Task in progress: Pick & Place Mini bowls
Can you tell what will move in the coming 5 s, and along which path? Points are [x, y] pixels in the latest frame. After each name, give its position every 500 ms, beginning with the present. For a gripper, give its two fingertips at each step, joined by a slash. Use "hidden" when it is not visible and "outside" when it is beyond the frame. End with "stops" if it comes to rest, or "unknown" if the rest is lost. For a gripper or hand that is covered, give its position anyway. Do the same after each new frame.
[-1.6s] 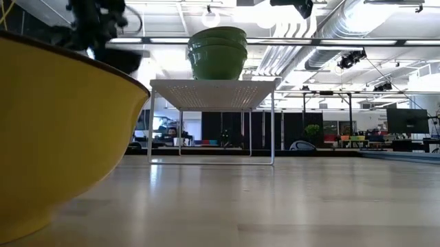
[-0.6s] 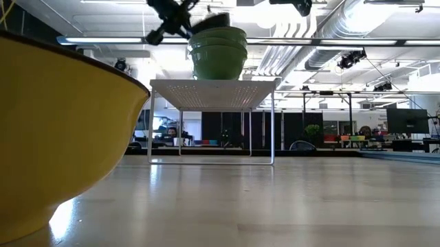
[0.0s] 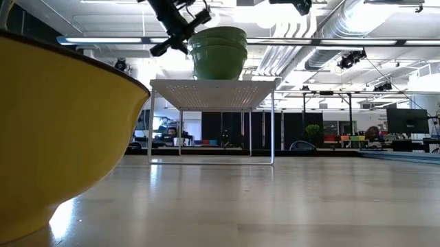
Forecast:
robot's left gripper: [198, 62]/[198, 62] [196, 70]/[198, 69] [193, 71]/[201, 66] [185, 68]/[194, 62] [184, 45]/[186, 42] [172, 17]/[172, 17] [116, 7]/[116, 7] [72, 14]/outside [35, 51]/[27, 17] outside outside

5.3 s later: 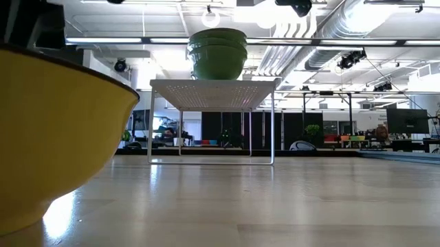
yellow bowl with patterned interior: [55, 133] [51, 104] [53, 118] [55, 131] [61, 128] [68, 120] [79, 124] [72, 137] [99, 136] [114, 142] [115, 145]
robot's left gripper: [7, 77]/outside outside outside outside outside outside [58, 124]/[58, 123] [70, 110]/[70, 110] [76, 114]/[76, 114] [89, 124]/[90, 124] [95, 134]/[98, 133]
robot's right gripper: [276, 3]/[276, 3] [279, 5]/[279, 5] [279, 6]/[279, 6] [280, 4]/[280, 4] [280, 4]/[280, 4] [280, 4]/[280, 4] [280, 4]/[280, 4] [283, 8]/[283, 8] [284, 9]/[284, 9] [280, 4]/[280, 4] [280, 4]/[280, 4]

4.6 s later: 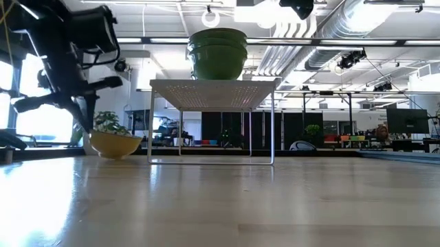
yellow bowl with patterned interior: [115, 144] [115, 145] [115, 145] [114, 146] [114, 146] [114, 146] [119, 145] [136, 100] hidden hidden hidden
robot's left gripper: [92, 128]/[92, 128] [92, 135]/[99, 132] [100, 113]/[113, 109] [123, 108]/[124, 108] [119, 126]/[122, 123] [115, 141]/[116, 139] [119, 139]/[119, 138] [131, 101]/[131, 101] [158, 51]/[158, 51] [195, 56]/[195, 55] [197, 79]/[197, 78]
robot's right gripper: [280, 4]/[280, 4] [280, 4]/[280, 4] [278, 2]/[278, 2] outside stops

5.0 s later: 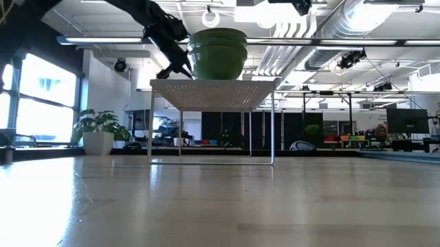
robot's left gripper: [197, 79]/[197, 78] [200, 80]/[200, 80] [195, 84]/[201, 79] [190, 73]/[197, 68] [209, 41]/[210, 41] [207, 39]/[207, 39] [173, 32]/[173, 32] [172, 45]/[172, 45] [157, 41]/[157, 41] [139, 53]/[139, 53] [122, 74]/[122, 74]
robot's right gripper: [268, 1]/[268, 1] [268, 1]/[268, 1] [268, 1]/[268, 1] [269, 2]/[269, 2] [266, 1]/[266, 1] [259, 12]/[259, 12] [280, 5]/[280, 5] [282, 13]/[282, 13] [291, 28]/[291, 28] [317, 55]/[317, 55] [331, 63]/[331, 63]

